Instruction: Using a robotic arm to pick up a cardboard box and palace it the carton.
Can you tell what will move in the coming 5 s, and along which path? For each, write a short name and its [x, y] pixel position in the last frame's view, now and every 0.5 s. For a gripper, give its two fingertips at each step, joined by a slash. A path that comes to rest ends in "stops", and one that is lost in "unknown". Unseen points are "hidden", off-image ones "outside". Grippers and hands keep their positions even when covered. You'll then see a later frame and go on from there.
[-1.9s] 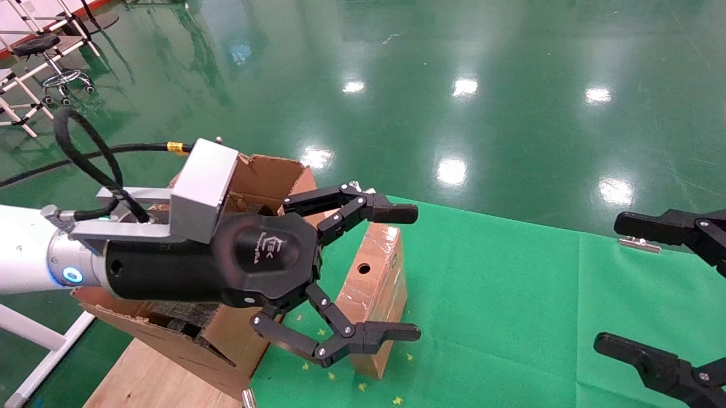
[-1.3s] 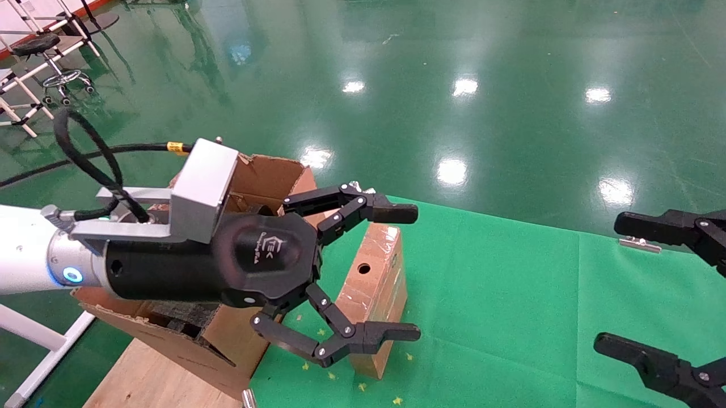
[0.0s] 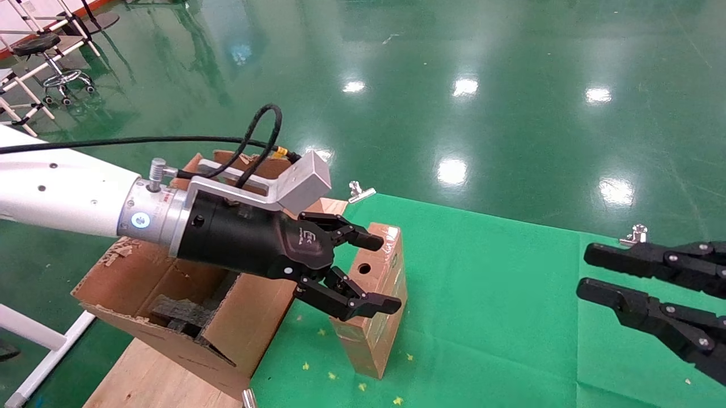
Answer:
small taped cardboard box: [370, 299] [370, 299] [370, 299] [370, 299] [370, 300] [371, 302] [331, 261] [265, 192] [198, 122] [174, 156] [149, 189]
robot's left gripper: [394, 302]/[383, 249] [393, 286]/[373, 245] [396, 279]/[367, 248] [397, 295]/[366, 265] [396, 299]/[366, 269] [394, 296]/[372, 274] [390, 274]/[380, 264] [341, 131]/[334, 126] [204, 105]/[197, 102] [149, 169]/[142, 166] [131, 181]/[123, 179]
robot's right gripper: [698, 327]/[705, 284] [696, 309]/[698, 298] [696, 306]/[697, 300] [696, 306]/[697, 300] [696, 315]/[700, 292] [703, 341]/[713, 275] [723, 371]/outside outside stops

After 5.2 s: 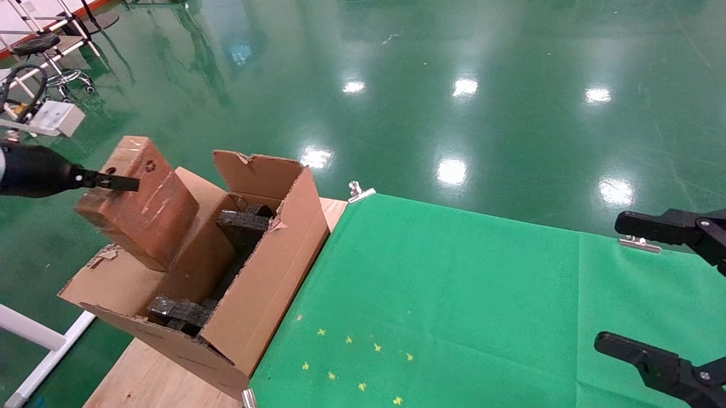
small taped cardboard box: [140, 203] [157, 212] [166, 239] [180, 254] [187, 265] [189, 270] [191, 271] [216, 289] stops
robot's left gripper: [138, 179]/[131, 177] [149, 194]/[142, 192] [154, 221]/[148, 219] [175, 238]/[169, 236] [185, 253]/[179, 251] [189, 259]/[183, 257] [190, 258]/[181, 256] [194, 243]/[174, 239] [229, 167]/[202, 167] [279, 103]/[260, 116] [299, 108]/[280, 114]

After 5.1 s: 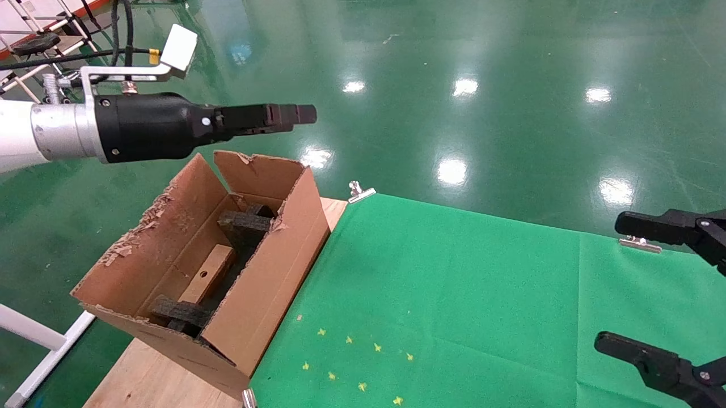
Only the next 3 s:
robot's left gripper: [305, 112]/[286, 114] [339, 140]/[321, 123] [372, 191]/[359, 147] [404, 280]/[400, 198] [416, 339]/[418, 233] [414, 326]/[414, 226] [413, 323]/[413, 224]

